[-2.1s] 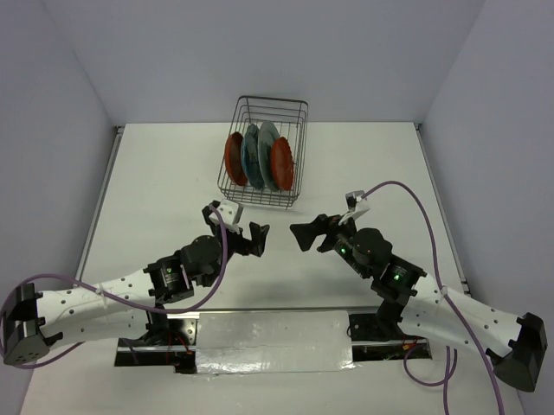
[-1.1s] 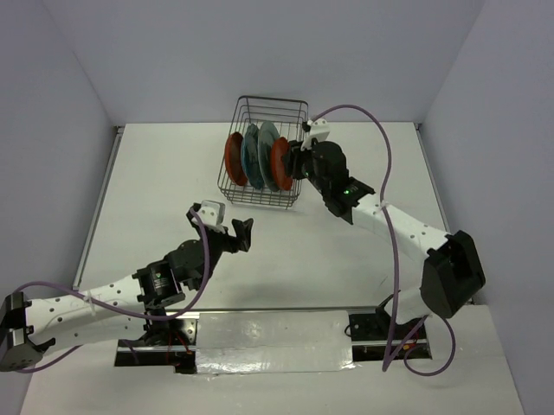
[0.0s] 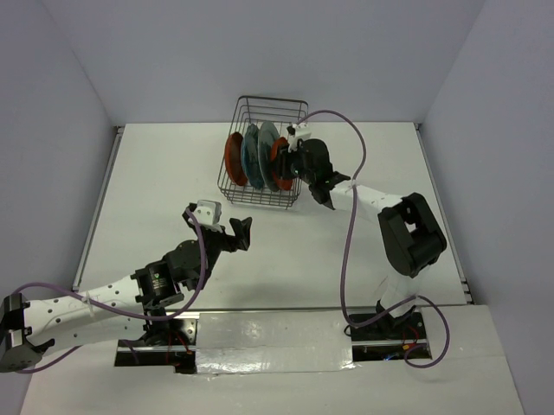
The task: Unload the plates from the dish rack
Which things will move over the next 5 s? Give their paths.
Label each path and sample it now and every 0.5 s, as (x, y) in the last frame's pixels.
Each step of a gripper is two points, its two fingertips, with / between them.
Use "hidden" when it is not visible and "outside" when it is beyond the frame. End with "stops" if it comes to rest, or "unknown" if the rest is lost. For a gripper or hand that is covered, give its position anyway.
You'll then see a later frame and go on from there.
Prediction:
red scalloped plate: (281, 163) (280, 162) (280, 152) (323, 123) (363, 172) (367, 199) (363, 197) stops
robot's right gripper: (271, 164)/(278, 161) (273, 162)/(273, 162) (273, 153)/(273, 153) (315, 119)/(315, 119) (350, 163)/(350, 163) (346, 184)/(346, 184) (339, 186)/(339, 186) (334, 182)/(339, 185) (293, 163)/(306, 163) (267, 155)/(286, 151) (249, 145)/(270, 141)

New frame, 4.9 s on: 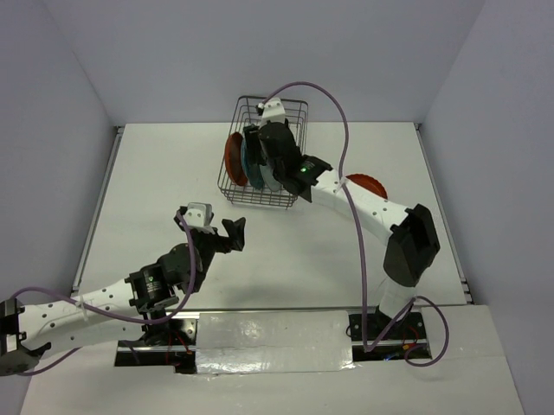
robot's left gripper: (213, 213)/(243, 217) (212, 213)/(242, 216) (222, 214)/(250, 220) (253, 188)/(266, 191) (253, 168)/(271, 170) (249, 163)/(265, 164) (259, 161)/(268, 162) (259, 160)/(263, 160) (256, 160)/(260, 160) (256, 156)/(259, 156) (255, 152)/(258, 152)
robot's right gripper: (251, 145)/(272, 141) (253, 154)/(271, 150) (261, 161)/(280, 156) (302, 186)/(321, 183) (306, 204)/(322, 201) stops

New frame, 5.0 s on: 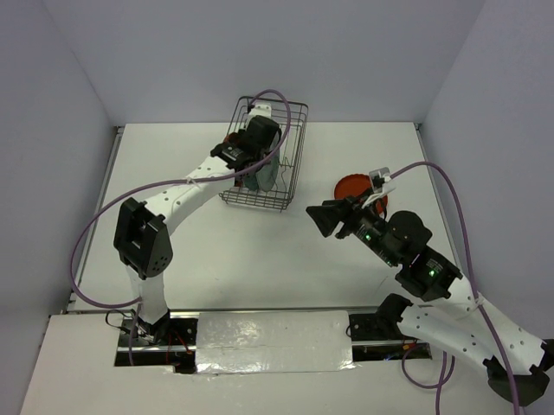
grey-green round plate: (267, 156) (267, 151) (264, 140) (214, 121) (130, 147) (158, 174) (163, 185) (160, 184) (164, 188) stops
robot's left gripper: (255, 152)/(258, 152) (253, 147)/(255, 147) (253, 138)/(255, 138) (191, 110)/(194, 109) (115, 158)/(116, 156) (138, 182)/(139, 180) (145, 196)/(145, 194) (143, 197)/(144, 196) (147, 199)/(147, 198) (148, 202)/(151, 196) (142, 208)/(150, 195)

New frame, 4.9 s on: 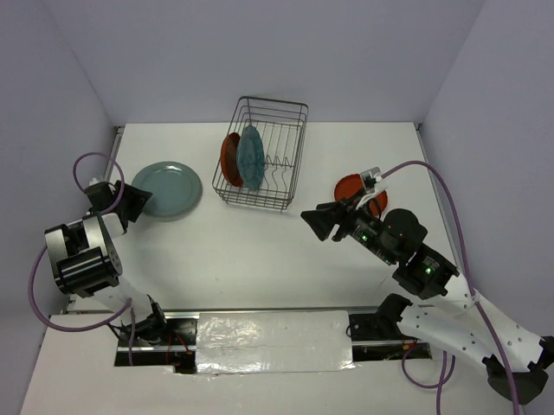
robot's left gripper: (143, 205)/(150, 193) (136, 216)/(149, 199) (135, 192)/(152, 175) (213, 141)/(233, 141) (231, 148)/(249, 149) (235, 147)/(250, 149) (238, 147)/(247, 148) (244, 146)/(246, 147) (245, 147)/(247, 147) (245, 146)/(247, 146) (241, 138)/(243, 139)

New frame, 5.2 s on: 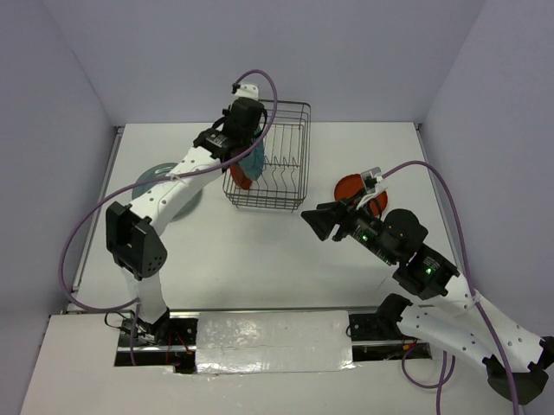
teal scalloped plate: (251, 146) (223, 134) (201, 205) (222, 237) (231, 245) (235, 248) stops
robot's left gripper: (236, 132)/(238, 132) (198, 124)/(200, 124) (170, 195)/(172, 195) (196, 227)/(197, 227) (206, 241)/(208, 241) (209, 244)/(210, 243) (208, 245)/(211, 243) (201, 249)/(209, 246) (197, 250)/(208, 244) (185, 223)/(201, 215) (213, 171)/(229, 169)
robot's right gripper: (303, 211)/(317, 205) (303, 211)/(317, 205) (308, 211)/(322, 204) (308, 211)/(322, 204) (307, 211)/(321, 204) (307, 211)/(321, 204) (305, 211)/(319, 204) (305, 211)/(319, 204) (304, 211)/(319, 204) (303, 211)/(317, 205) (294, 203)/(307, 199)

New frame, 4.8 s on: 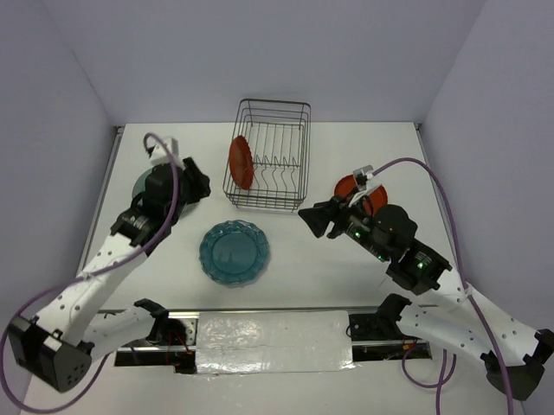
red scalloped plate: (241, 163) (241, 163) (241, 163) (241, 163) (241, 163) (240, 163) (240, 157) (248, 127) (326, 119) (354, 173) (362, 188)
robot's left gripper: (192, 182)/(208, 177) (214, 210)/(229, 211) (206, 209)/(221, 211) (199, 212)/(214, 214) stops
robot's right gripper: (300, 210)/(313, 204) (283, 172)/(298, 168) (255, 157)/(267, 154) (234, 167)/(245, 163) (223, 168)/(233, 164) (227, 169)/(231, 167) (230, 163)/(233, 162) (241, 142)/(243, 141) (309, 126)/(312, 126) (343, 174)/(346, 174) (349, 185)/(351, 185)

